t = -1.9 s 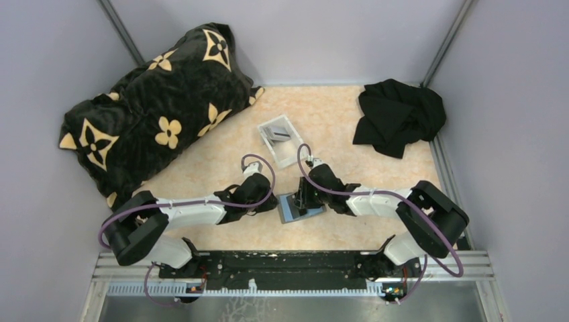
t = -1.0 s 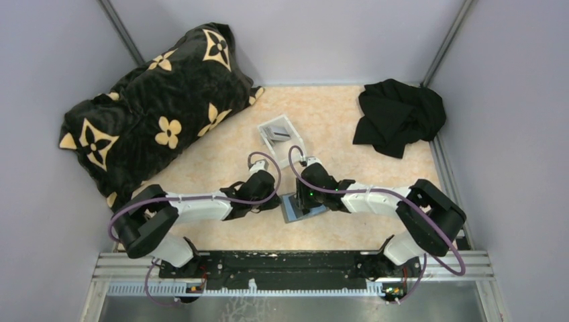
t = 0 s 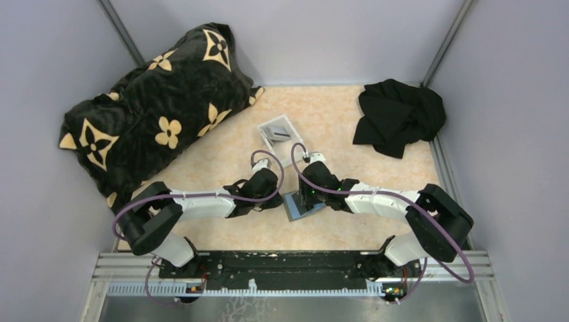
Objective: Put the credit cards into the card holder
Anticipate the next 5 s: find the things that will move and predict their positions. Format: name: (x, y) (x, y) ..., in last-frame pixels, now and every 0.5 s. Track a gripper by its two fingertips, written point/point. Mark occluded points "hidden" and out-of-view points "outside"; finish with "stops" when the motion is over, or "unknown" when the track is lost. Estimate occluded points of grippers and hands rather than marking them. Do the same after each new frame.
black credit card: (304, 203) (303, 202) (302, 202) (301, 202) (300, 203) (300, 204) (299, 204) (298, 205) (296, 205) (291, 202) (286, 199)
robot's right gripper: (299, 196)/(307, 195) (304, 193)/(308, 192) (312, 194)/(312, 194) (312, 197)/(313, 197) (308, 199)/(308, 199) (308, 200)/(308, 200) (312, 197)/(312, 197) (307, 197)/(307, 197) (305, 200)/(306, 200) (303, 201)/(303, 201) (293, 196)/(294, 196)

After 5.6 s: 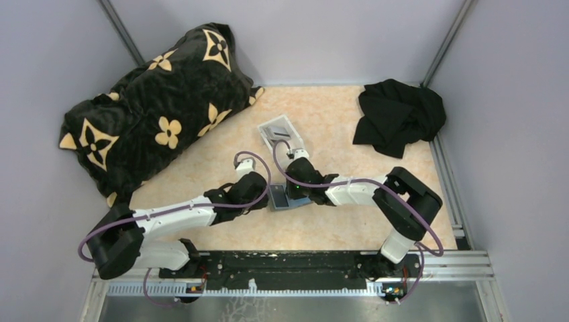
robot's right gripper: (286, 191)/(289, 191) (280, 180)/(286, 178) (274, 141)/(282, 138) (272, 136)/(281, 133) (269, 133)/(278, 130) (272, 132)/(275, 131) (272, 132)/(274, 132) (269, 132)/(272, 131) (266, 132)/(274, 130) (266, 133)/(273, 131) (266, 133)/(269, 132)

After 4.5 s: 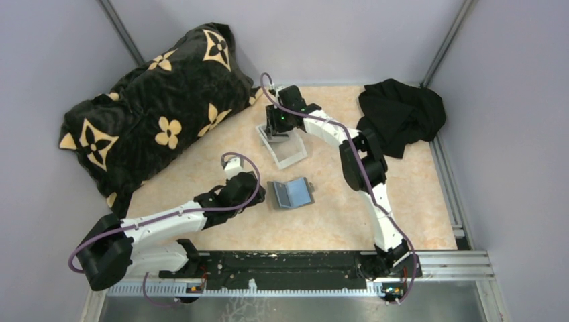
silver credit card: (277, 134) (276, 134) (276, 134) (276, 134) (276, 134) (277, 134) (280, 134) (284, 133) (286, 132) stops
robot's right gripper: (266, 133)/(274, 131) (266, 133)/(269, 132) (264, 134)/(270, 133) (266, 135)/(270, 134) (267, 134)/(269, 133) (268, 134)/(270, 133) (275, 132)/(276, 131) (279, 130)/(281, 129) (280, 129)/(282, 128) stops

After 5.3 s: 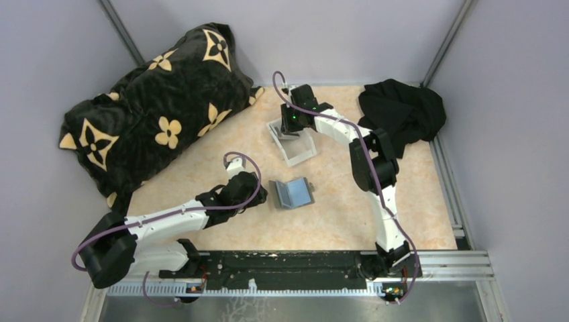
silver credit card: (290, 132) (292, 131) (298, 129) (304, 126) (307, 125) (307, 125) hidden hidden hidden (287, 175) (284, 179)
white plastic tray: (292, 140) (293, 140) (299, 137) (305, 135) stops
robot's left gripper: (256, 194)/(266, 191) (256, 194)/(266, 191) (256, 193)/(266, 191) (257, 193)/(267, 190) (257, 193)/(267, 190) (257, 192)/(266, 190) (256, 192)/(266, 189) (258, 188)/(269, 186) (259, 168)/(274, 168) (264, 164)/(276, 168) (276, 174)/(281, 178)
robot's right gripper: (282, 131)/(286, 130) (285, 128)/(289, 128) (292, 124)/(296, 124) (301, 123)/(304, 122) (307, 120)/(310, 119) (310, 120)/(311, 120) (313, 122)/(313, 122) (315, 118)/(315, 118) (304, 149)/(304, 149) (294, 170)/(294, 169) (287, 172)/(287, 172)

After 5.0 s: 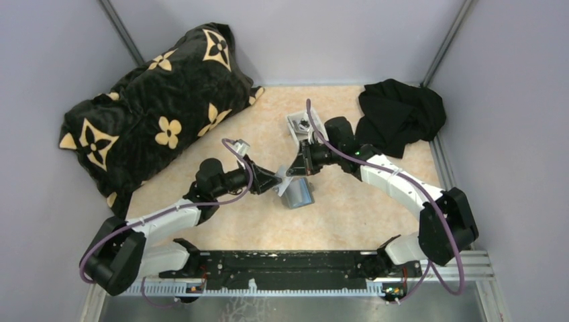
silver credit card: (284, 180) (285, 183) (278, 178) (272, 174) (270, 174) (269, 174) (270, 169) (270, 165) (271, 164) (274, 163) (277, 163)
robot's left gripper: (277, 175)/(281, 179) (282, 182)/(282, 182) (276, 177)/(276, 177) (269, 175)/(269, 175) (267, 175)/(267, 175) (267, 174)/(267, 174) (267, 171)/(267, 171) (267, 165)/(267, 165) (268, 164)/(268, 164) stops
robot's right gripper: (287, 173)/(287, 173) (288, 170)/(288, 170) (287, 149)/(297, 148) (272, 105)/(282, 104) (265, 99)/(275, 98) (263, 100)/(273, 99) (271, 121)/(280, 119) (277, 145)/(286, 143) (280, 153)/(287, 151) (279, 157)/(285, 155) (277, 159)/(281, 158)

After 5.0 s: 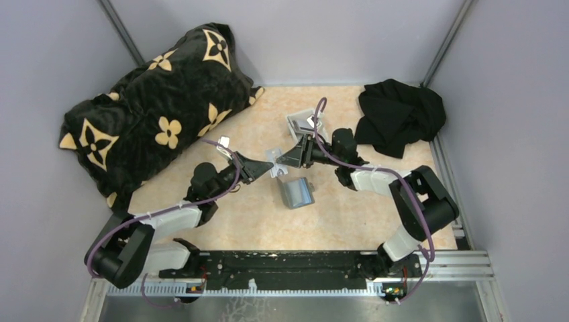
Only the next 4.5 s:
silver credit card: (276, 163) (280, 163) (293, 166) (309, 178) (309, 181) (309, 183) (308, 185) stops
robot's left gripper: (272, 163)/(272, 163) (270, 166)/(272, 165) (267, 170)/(269, 169) (275, 171)/(277, 171) (279, 176)/(281, 176) (280, 180)/(282, 180) (278, 186)/(280, 186) (276, 192)/(277, 192) (275, 195)/(276, 195) (275, 198)/(275, 198)
robot's right gripper: (277, 159)/(281, 158) (279, 159)/(279, 159) (295, 156)/(295, 156) (310, 180)/(310, 180) (312, 182)/(312, 182) (309, 182)/(309, 182) stops

